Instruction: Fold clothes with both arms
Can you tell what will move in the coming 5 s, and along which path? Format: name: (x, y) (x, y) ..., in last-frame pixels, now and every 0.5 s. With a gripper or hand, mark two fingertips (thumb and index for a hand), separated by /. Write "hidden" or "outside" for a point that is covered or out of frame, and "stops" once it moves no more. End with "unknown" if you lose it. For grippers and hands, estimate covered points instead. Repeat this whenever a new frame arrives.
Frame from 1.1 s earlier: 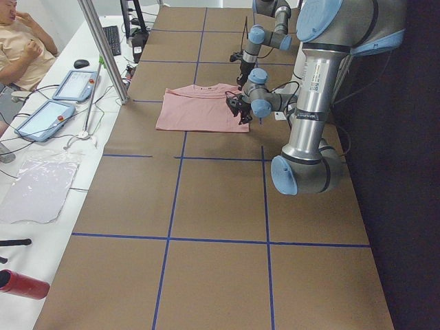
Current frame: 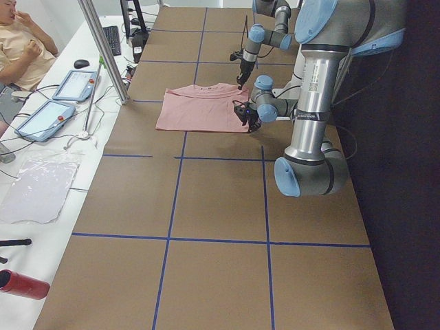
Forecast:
pink shirt: (204, 109) (204, 109) (206, 107) (210, 105) (208, 105) (203, 105) (199, 105) (196, 104) stops
robot's left gripper: (249, 132)/(244, 126) (250, 134)/(245, 128) (248, 129)/(248, 129) (252, 110)/(252, 110) (237, 97)/(237, 97) (204, 106)/(204, 106) (186, 112)/(186, 112) (181, 115)/(181, 115) (165, 130)/(164, 124) (162, 127)/(162, 112) (160, 130)/(162, 113)
robot's right gripper: (239, 90)/(239, 90) (239, 90)/(239, 90) (239, 90)/(239, 90) (244, 82)/(245, 82) (227, 72)/(227, 72) (197, 78)/(197, 77) (188, 82)/(189, 81) (184, 83)/(185, 82) (169, 83)/(174, 81) (162, 73)/(171, 69) (177, 62)/(185, 59)

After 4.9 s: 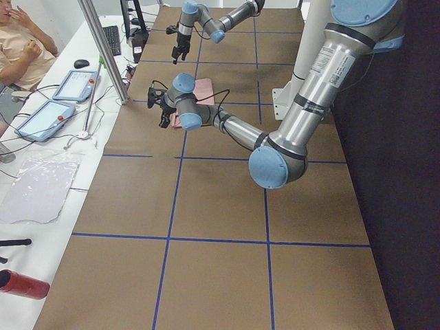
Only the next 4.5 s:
human hand on the right: (12, 14)/(9, 9) (18, 19)/(16, 14) (24, 23)/(23, 19) (30, 28)/(29, 24) (31, 35)/(32, 36) (32, 37)/(33, 41) (32, 37)/(33, 41) (32, 36)/(33, 41) (31, 36)/(30, 40) (29, 36)/(28, 39)
robot's left gripper: (161, 126)/(162, 110) (145, 163)/(155, 145) (127, 195)/(143, 177) (159, 218)/(171, 196) (172, 225)/(182, 202) (173, 220)/(183, 197) (177, 228)/(186, 204) (182, 231)/(191, 207) (188, 240)/(195, 215) (189, 238)/(195, 214)
robot's right gripper: (175, 65)/(183, 62) (187, 41)/(191, 37) (199, 19)/(200, 14) (209, 12)/(208, 7) stops

